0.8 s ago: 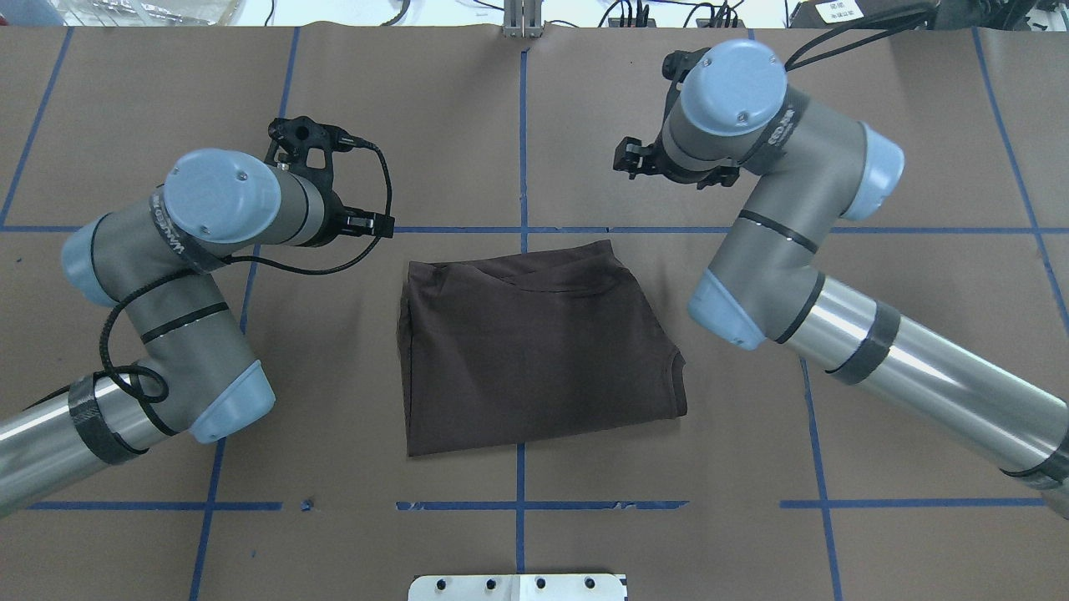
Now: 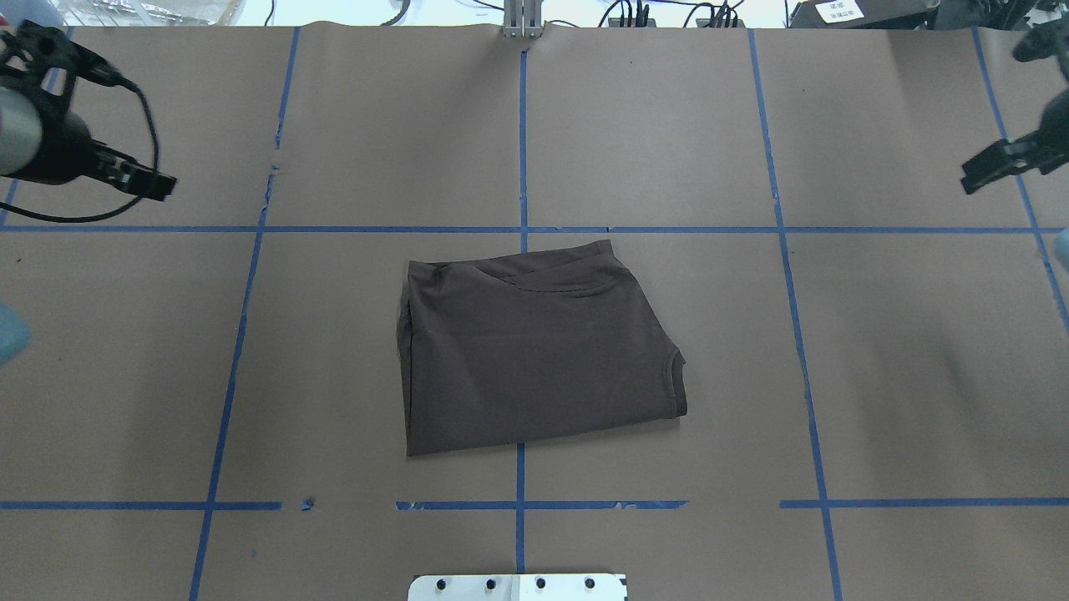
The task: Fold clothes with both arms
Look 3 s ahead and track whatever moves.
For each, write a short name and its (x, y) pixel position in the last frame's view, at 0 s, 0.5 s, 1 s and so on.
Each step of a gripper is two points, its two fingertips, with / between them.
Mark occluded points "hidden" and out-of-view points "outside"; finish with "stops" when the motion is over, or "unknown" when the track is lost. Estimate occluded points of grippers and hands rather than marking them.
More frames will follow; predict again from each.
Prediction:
robot's left gripper: (100, 151)/(166, 185) outside outside outside outside outside outside
robot's right gripper: (969, 189)/(1038, 171) outside outside outside outside outside outside

